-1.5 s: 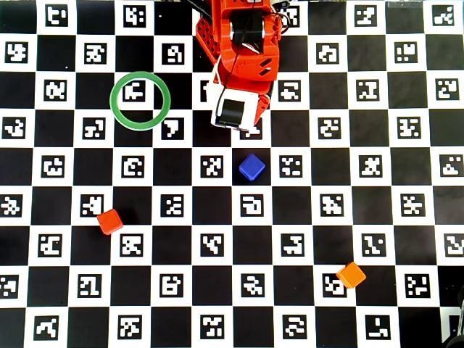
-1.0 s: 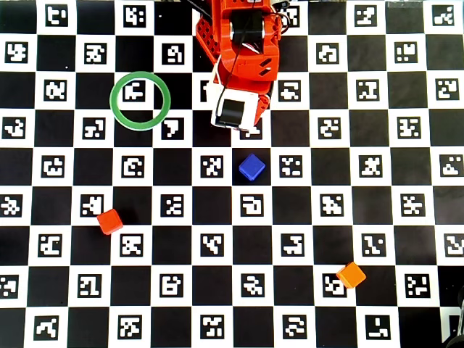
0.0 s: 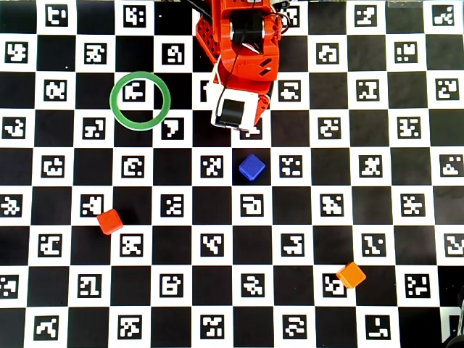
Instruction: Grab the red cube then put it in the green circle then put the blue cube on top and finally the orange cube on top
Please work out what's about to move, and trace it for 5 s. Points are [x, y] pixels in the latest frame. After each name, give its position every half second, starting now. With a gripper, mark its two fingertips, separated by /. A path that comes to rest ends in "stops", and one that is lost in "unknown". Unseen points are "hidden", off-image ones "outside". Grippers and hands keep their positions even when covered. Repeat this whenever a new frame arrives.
red robot gripper: [245, 128]/[239, 126] [245, 128]/[238, 127] [246, 129]/[238, 128] [245, 132]/[233, 129] [233, 138]/[220, 124] [197, 180]/[193, 142] [159, 217]/[149, 178] [129, 228]/[121, 195] [118, 238]/[109, 206] [113, 248]/[105, 213] [113, 246]/[106, 214]

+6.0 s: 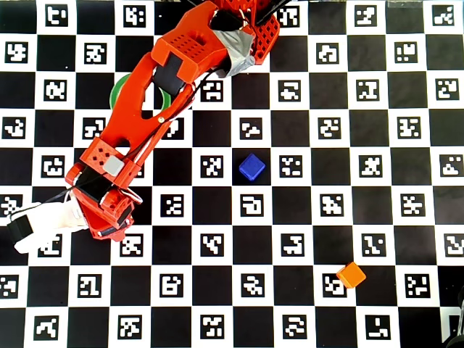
red robot gripper: [117, 235]/[110, 215] [123, 218]/[116, 198] [133, 170]/[133, 149] [145, 129]/[144, 108] [154, 109]/[151, 88] [148, 109]/[145, 89] [144, 108]/[141, 87] [143, 108]/[140, 87] [143, 108]/[140, 87] [143, 109]/[140, 87] [143, 122]/[140, 87]

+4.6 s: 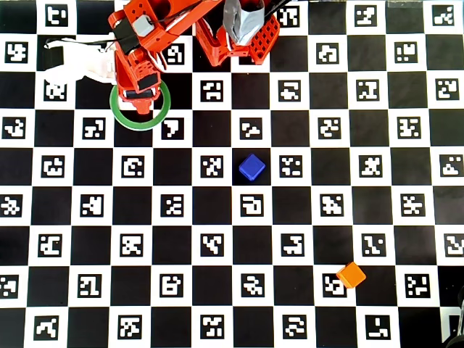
red robot gripper: [143, 109]/[140, 87] [142, 124]/[140, 87] [141, 126]/[140, 85] [142, 125]/[144, 84] [161, 138]/[169, 95] [206, 153]/[217, 111] [220, 166]/[234, 126] [234, 179]/[251, 141] [244, 190]/[263, 154] [241, 193]/[260, 157] [239, 191]/[258, 157]

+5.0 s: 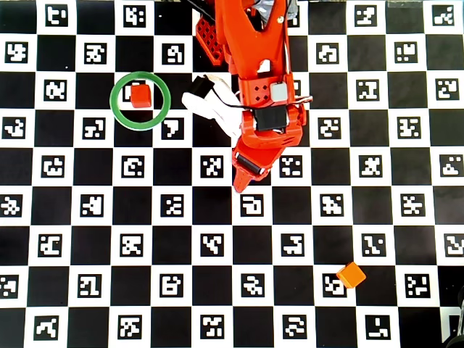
blue cube: hidden hidden hidden hidden hidden hidden [145, 111] [131, 97] [135, 94] [138, 91] [142, 90]
red robot gripper: [239, 191]/[258, 157] [237, 191]/[256, 157] [244, 179]/[254, 159] [240, 177]/[249, 157] [225, 168]/[232, 148] [178, 154]/[183, 133] [142, 126]/[145, 104] [130, 111]/[130, 89] [134, 108]/[133, 86] [137, 105]/[135, 83] [141, 104]/[139, 81]

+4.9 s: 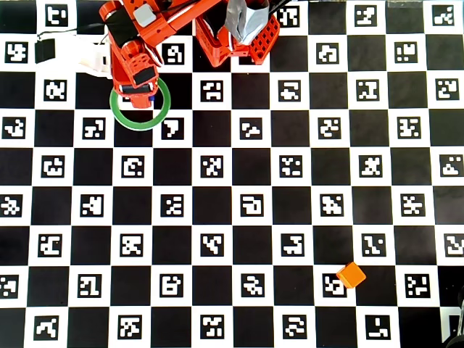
red robot gripper: [141, 104]/[139, 81] [138, 104]/[136, 81] [138, 104]/[136, 81] [138, 116]/[136, 81] [134, 113]/[131, 75] [179, 146]/[179, 108] [239, 181]/[243, 145] [305, 206]/[310, 171] [356, 229]/[362, 197] [364, 252]/[374, 223] [351, 275]/[367, 247]

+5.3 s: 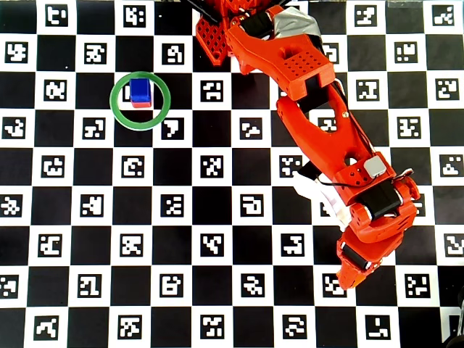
orange cube: [351, 275] [351, 275] [351, 275] [351, 275] [349, 271] [349, 270] hidden hidden [219, 172] [175, 135] [149, 120]
red robot gripper: [343, 289]/[362, 261] [336, 289]/[357, 261] [328, 296]/[351, 265] [336, 283]/[350, 265] [335, 281]/[349, 263] [329, 275]/[343, 257] [310, 259]/[321, 241] [259, 226]/[266, 204] [212, 189]/[217, 165] [172, 152]/[174, 129] [147, 137]/[148, 114]

